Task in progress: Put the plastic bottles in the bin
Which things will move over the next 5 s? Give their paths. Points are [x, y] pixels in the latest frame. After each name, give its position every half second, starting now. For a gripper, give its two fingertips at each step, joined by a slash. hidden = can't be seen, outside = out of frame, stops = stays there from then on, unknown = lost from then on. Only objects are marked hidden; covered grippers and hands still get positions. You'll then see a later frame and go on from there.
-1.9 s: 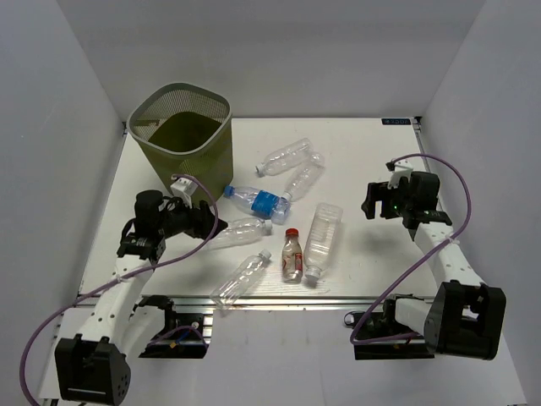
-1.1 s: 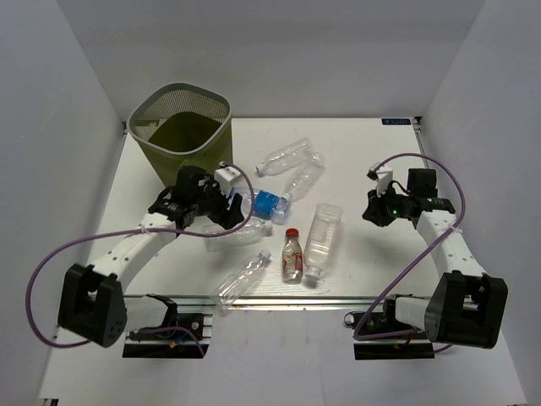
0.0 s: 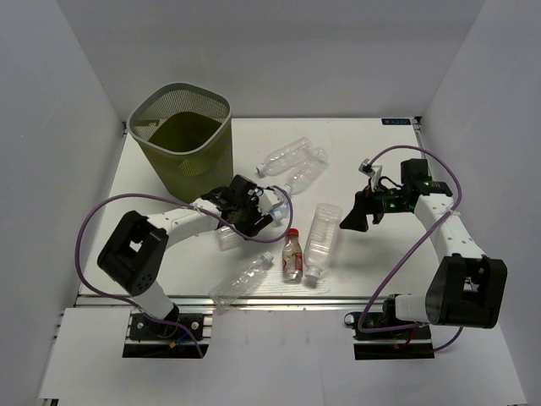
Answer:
clear bottle with white cap: [244, 233] [245, 236] [261, 149] [199, 80] [195, 148] hidden hidden hidden hidden hidden hidden
clear bottle with blue-white cap: [307, 172] [307, 172] [307, 172] [307, 172] [307, 172] [307, 172] [305, 173] [302, 179] [265, 123] [197, 98] [202, 129]
robot's left gripper: [247, 219]/[257, 235] [249, 223]/[259, 237] [255, 133]/[273, 145] [184, 77]/[208, 74] [162, 94]/[194, 91] [240, 173]/[259, 189] [249, 232]/[268, 246] [247, 258]/[266, 273] [243, 264]/[263, 281] [240, 268]/[261, 285] [239, 272]/[261, 290]
robot's right gripper: [340, 225]/[350, 213] [337, 205]/[349, 198] [339, 181]/[353, 171] [335, 172]/[343, 162] [327, 168]/[329, 142] [321, 166]/[313, 144] [314, 185]/[303, 167] [315, 186]/[308, 175] [270, 107]/[272, 90] [182, 101]/[187, 84] [184, 99]/[198, 73]

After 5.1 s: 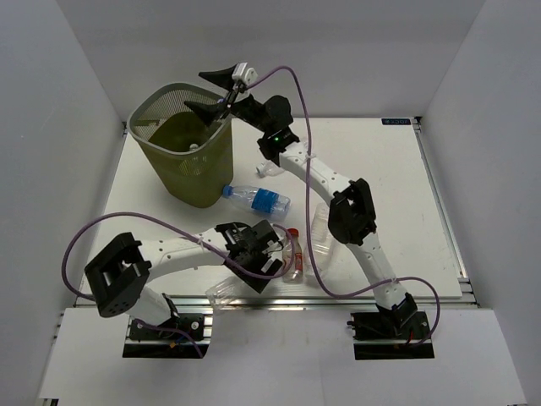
clear bottle with white cap: [238, 282] [240, 278] [230, 165] [194, 104] hidden [176, 131] hidden hidden hidden hidden hidden
bottle with blue label: [258, 200] [258, 200] [258, 201] [258, 201] [258, 201] [260, 182] [268, 144] [246, 102] [194, 99] [185, 143] [193, 155]
robot's left gripper: [239, 273]/[260, 290] [246, 274]/[253, 280] [237, 162]/[256, 166] [179, 80]/[199, 73] [166, 85]/[199, 79] [211, 186]/[235, 197] [233, 237]/[252, 244] [258, 258]/[277, 266] [258, 262]/[277, 271] [267, 258]/[288, 266] [281, 247]/[303, 252]
robot's right gripper: [186, 99]/[201, 73] [287, 87]/[290, 83] [305, 140]/[319, 125] [295, 169]/[304, 152] [272, 192]/[279, 174] [265, 208]/[274, 191] [278, 189]/[280, 184] [253, 115]/[255, 107] [188, 109]/[192, 96] [196, 118]/[205, 93] [311, 123]/[329, 108]

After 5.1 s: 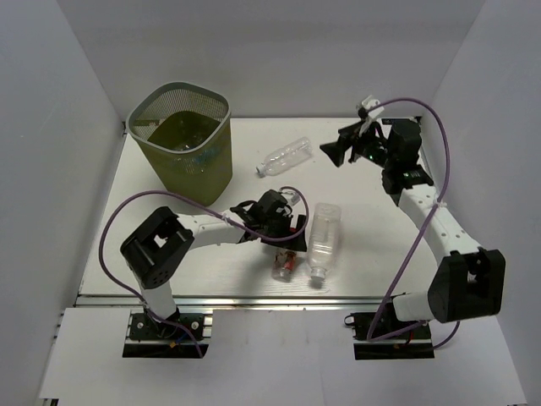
small bottle with red cap: [287, 255] [279, 260] [252, 144] [207, 102] [183, 133] [188, 137] stops
large square clear bottle: [324, 241] [325, 241] [325, 241] [325, 241] [325, 241] [325, 241] [325, 241] [322, 240] [309, 235] [306, 234] [303, 234]
robot's left gripper: [284, 244]/[306, 249] [281, 250]/[293, 255] [269, 128]/[287, 131] [180, 78]/[198, 73] [173, 90]/[205, 86] [265, 181]/[283, 195] [289, 250]/[304, 268] [288, 254]/[308, 272] [288, 264]/[310, 281] [285, 262]/[309, 278] [277, 262]/[303, 275]
robot's right gripper: [320, 145]/[338, 131] [330, 177]/[340, 166] [334, 205]/[335, 203] [328, 231]/[334, 217] [319, 252]/[323, 246] [329, 234]/[340, 228] [348, 232]/[355, 229] [335, 245]/[339, 243] [319, 246]/[323, 245] [317, 246]/[320, 245] [311, 257]/[313, 256]

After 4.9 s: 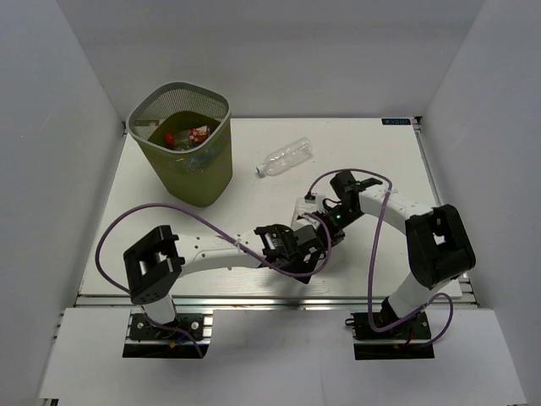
large square clear bottle: [304, 234] [297, 233] [297, 226] [298, 226] [288, 171] [270, 84] [183, 75] [181, 121] [185, 126] stops
robot's left gripper: [279, 263]/[304, 275] [274, 261]/[301, 272] [261, 258]/[287, 269] [266, 251]/[289, 261] [274, 249]/[287, 255] [259, 129]/[277, 130] [175, 117]/[193, 114] [158, 131]/[191, 124] [229, 164]/[252, 174] [269, 161]/[289, 173] [263, 145]/[284, 157]
robot's right gripper: [312, 255]/[314, 255] [301, 251]/[303, 250] [312, 247]/[316, 243] [318, 240]/[323, 236] [323, 233]/[333, 226] [337, 198]/[355, 186] [342, 195]/[360, 184] [341, 196]/[355, 180] [322, 166]/[323, 140] [326, 173]/[332, 160] [332, 203]/[339, 192]

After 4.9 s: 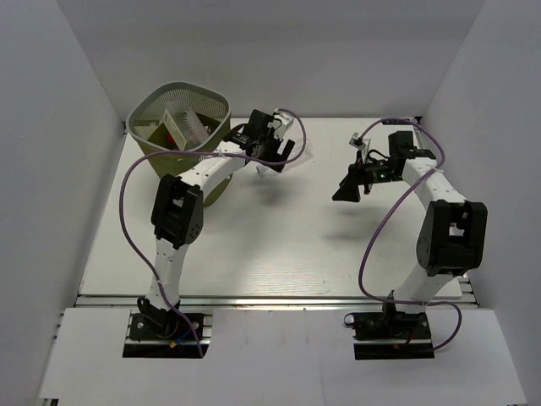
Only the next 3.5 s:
clear bottle with white cap: [285, 157] [286, 156] [296, 153] [288, 110] [280, 64] [210, 83] [201, 102] [204, 109]
robot's left gripper: [262, 155]/[283, 166] [267, 158]/[287, 170] [266, 164]/[284, 175] [276, 173]/[284, 178] [263, 113]/[275, 118] [195, 121]/[208, 119] [169, 125]/[200, 117] [210, 128]/[238, 139]
robot's right gripper: [332, 197]/[339, 186] [331, 204]/[338, 194] [331, 208]/[337, 199] [330, 211]/[336, 201] [333, 207]/[343, 202] [334, 204]/[344, 197] [334, 210]/[344, 202] [340, 195]/[356, 188]

